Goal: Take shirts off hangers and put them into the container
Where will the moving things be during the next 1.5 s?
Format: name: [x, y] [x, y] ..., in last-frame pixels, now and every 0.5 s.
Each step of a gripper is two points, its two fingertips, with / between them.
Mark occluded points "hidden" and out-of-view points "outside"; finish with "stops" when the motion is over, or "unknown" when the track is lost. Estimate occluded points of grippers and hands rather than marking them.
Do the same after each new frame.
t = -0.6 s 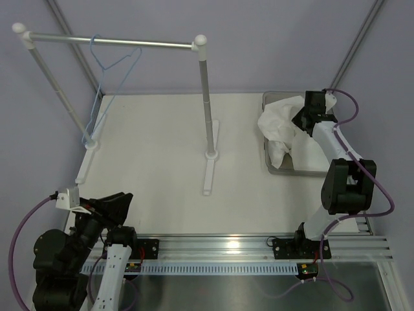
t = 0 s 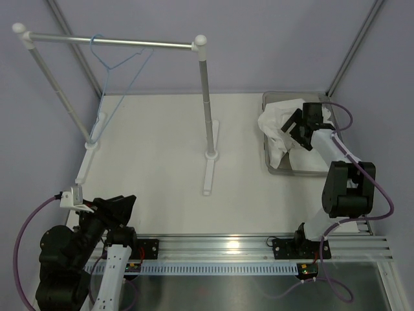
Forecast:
robot's left gripper: [123, 196]/[133, 195] [121, 198]/[136, 196] [122, 200]/[142, 196] [123, 206]/[141, 200]
robot's right gripper: [285, 131]/[302, 144] [272, 119]/[292, 129] [263, 157]/[280, 162] [260, 169]/[275, 170]

